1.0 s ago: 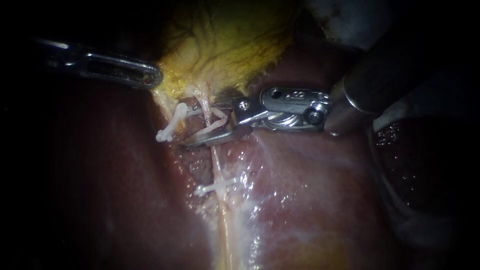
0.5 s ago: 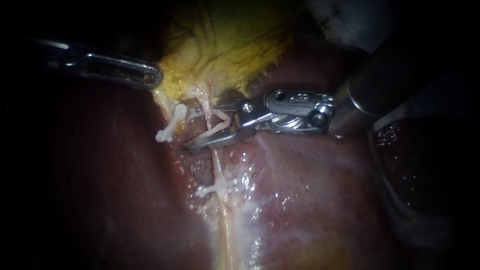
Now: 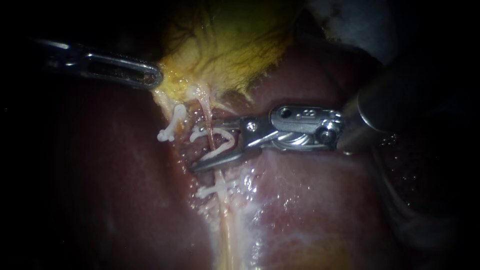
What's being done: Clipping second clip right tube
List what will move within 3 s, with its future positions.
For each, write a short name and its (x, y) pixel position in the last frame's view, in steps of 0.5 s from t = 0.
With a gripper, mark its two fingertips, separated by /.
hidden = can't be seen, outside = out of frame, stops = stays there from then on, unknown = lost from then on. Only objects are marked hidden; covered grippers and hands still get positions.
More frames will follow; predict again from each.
white surgical clip: (214, 143) (213, 167) (215, 178) (213, 177) (212, 176) (209, 176) (208, 176)
right gripper: (189, 127)/(190, 170) (185, 151)/(191, 196) (191, 164)/(193, 207) (189, 168)/(193, 203) (186, 172)/(192, 199) (183, 176)/(187, 194) (181, 178)/(183, 187)

